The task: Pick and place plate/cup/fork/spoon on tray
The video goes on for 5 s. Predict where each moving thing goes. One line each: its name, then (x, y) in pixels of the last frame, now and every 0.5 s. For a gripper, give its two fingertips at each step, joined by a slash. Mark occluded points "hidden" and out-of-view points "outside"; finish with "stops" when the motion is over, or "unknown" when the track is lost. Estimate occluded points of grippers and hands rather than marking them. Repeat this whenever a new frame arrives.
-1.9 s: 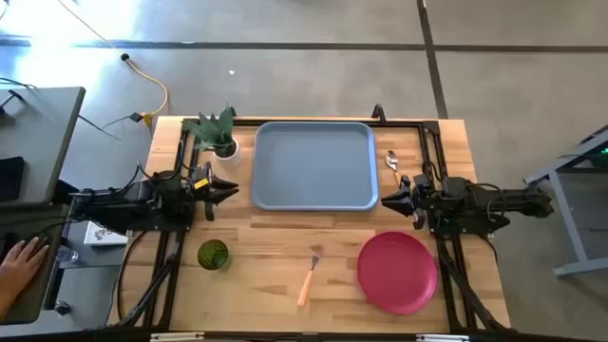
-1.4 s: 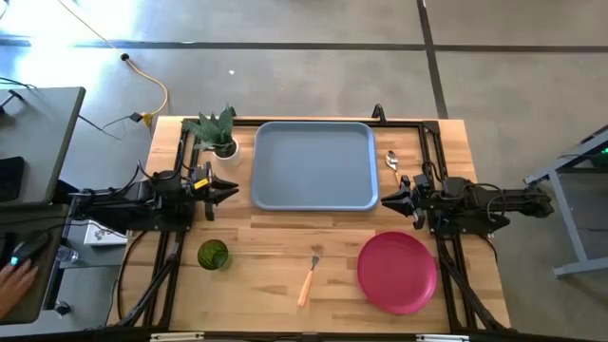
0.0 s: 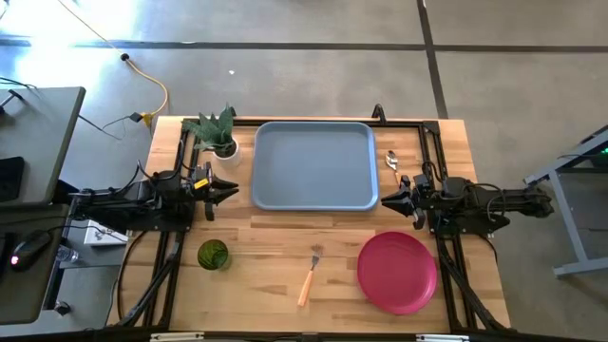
robot's right gripper: (382, 203)/(381, 200) (382, 203)/(381, 201) (382, 200)/(381, 198) (382, 200)/(381, 197) (382, 199)/(381, 197) (393, 177)/(391, 176) (410, 156)/(410, 154) (395, 177)/(396, 175) (381, 201)/(381, 193) (379, 223)/(378, 214) (377, 238)/(375, 229)

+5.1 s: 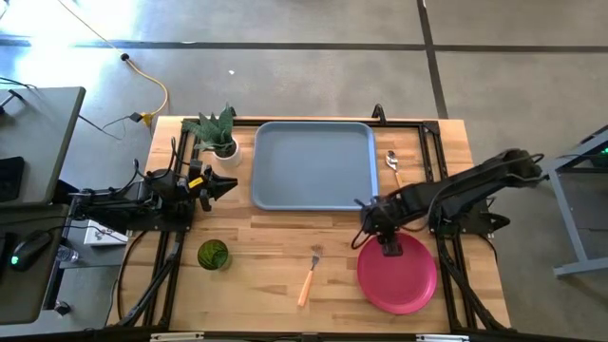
pink plate: (397, 273) (397, 273) (397, 273) (396, 273) (388, 279) (377, 284) (358, 278) (333, 255) (323, 207) (312, 158) (314, 144)
robot's right gripper: (377, 240)/(375, 232) (373, 241)/(371, 233) (371, 244)/(369, 236) (372, 245)/(370, 238) (371, 243)/(371, 242) (373, 246)/(373, 246) (368, 240)/(368, 240) (351, 228)/(351, 228) (336, 189)/(336, 189) (340, 149)/(340, 149) (352, 140)/(352, 140)

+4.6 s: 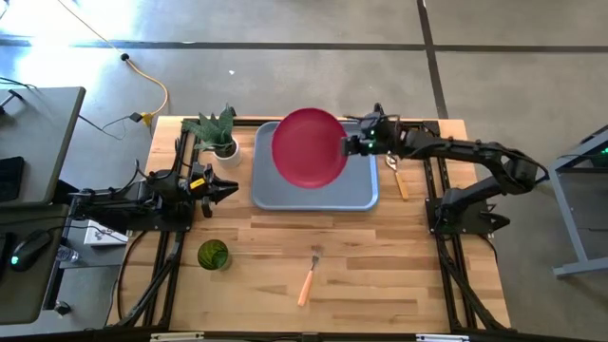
pink plate: (310, 148) (314, 143) (317, 150) (317, 165) stops
robot's left gripper: (238, 185)/(239, 188) (238, 184)/(239, 187) (238, 184)/(239, 187) (238, 184)/(239, 186) (238, 184)/(239, 186) (238, 184)/(239, 186) (238, 184)/(239, 187) (233, 178)/(232, 181) (223, 175)/(224, 179) (222, 191)/(221, 199) (217, 216)/(214, 223)

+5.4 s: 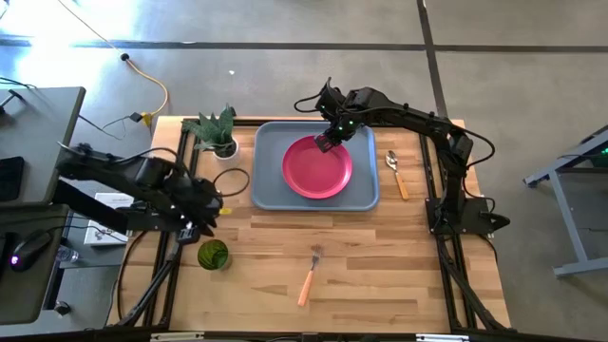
green glass cup: (214, 255) (214, 255) (214, 254) (216, 253) (225, 245) (245, 211) (264, 177) (270, 137) (273, 97) (273, 101) (271, 120)
robot's left gripper: (215, 228)/(213, 235) (219, 235)/(218, 243) (221, 236)/(220, 244) (223, 235)/(223, 242) (223, 238)/(223, 239) (243, 222)/(243, 222) (259, 169)/(259, 169) (265, 113)/(265, 113) (259, 82)/(260, 82) (262, 91)/(262, 91) (264, 114)/(264, 114)
robot's right gripper: (332, 142)/(336, 140) (332, 143)/(335, 140) (332, 143)/(335, 140) (332, 143)/(335, 140) (332, 143)/(335, 140) (328, 146)/(331, 144) (342, 123)/(346, 121) (350, 113)/(354, 111) (354, 108)/(358, 106) stops

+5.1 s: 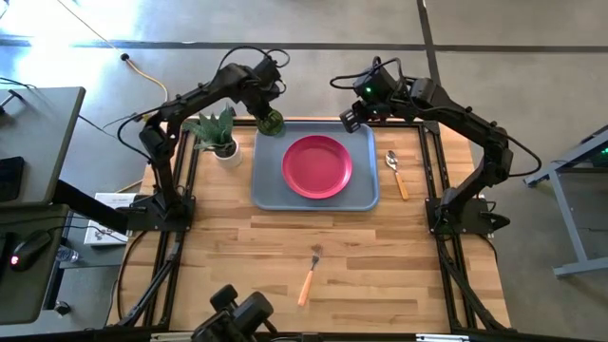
green glass cup: (271, 123) (271, 135) (272, 139) stops
robot's left gripper: (265, 116)/(265, 116) (265, 127)/(265, 127) (266, 131)/(266, 131) (265, 132)/(266, 133) (264, 131)/(266, 134) (263, 123)/(266, 127) (268, 126)/(270, 130) (265, 126)/(267, 131) (252, 139)/(254, 144) (244, 158)/(245, 163) (249, 163)/(250, 168)
robot's right gripper: (355, 109)/(359, 106) (355, 110)/(359, 107) (355, 110)/(359, 108) (355, 110)/(359, 108) (355, 110)/(359, 108) (355, 110)/(359, 108) (356, 126)/(359, 123) (361, 162)/(365, 159) (367, 193)/(371, 190) (386, 207)/(390, 205) (400, 203)/(405, 201)

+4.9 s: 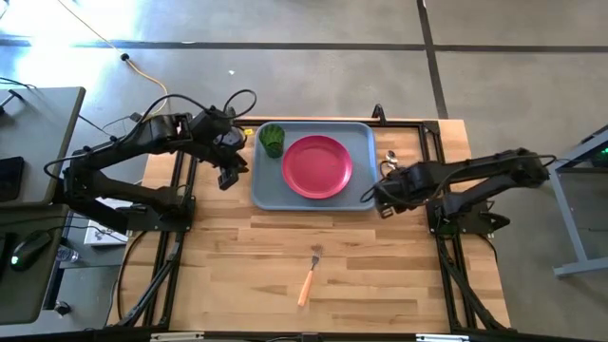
spoon with orange handle: (396, 175) (396, 175) (396, 175) (396, 175) (396, 175) (396, 175) (392, 171) (382, 161) (372, 151) (368, 149) (360, 158)
robot's left gripper: (247, 164)/(248, 169) (251, 161)/(252, 166) (254, 159)/(255, 164) (254, 159)/(256, 164) (254, 159)/(256, 163) (254, 158)/(256, 163) (254, 158)/(255, 163) (254, 159)/(255, 163) (251, 148)/(253, 153) stops
robot's right gripper: (400, 205)/(404, 203) (398, 196)/(404, 194) (396, 181)/(405, 179) (393, 172)/(402, 170) (394, 179)/(402, 175) (396, 180)/(400, 179) (397, 178)/(398, 178) (391, 173)/(392, 173) (370, 154)/(371, 154) (366, 149)/(368, 150) (358, 160)/(359, 160)

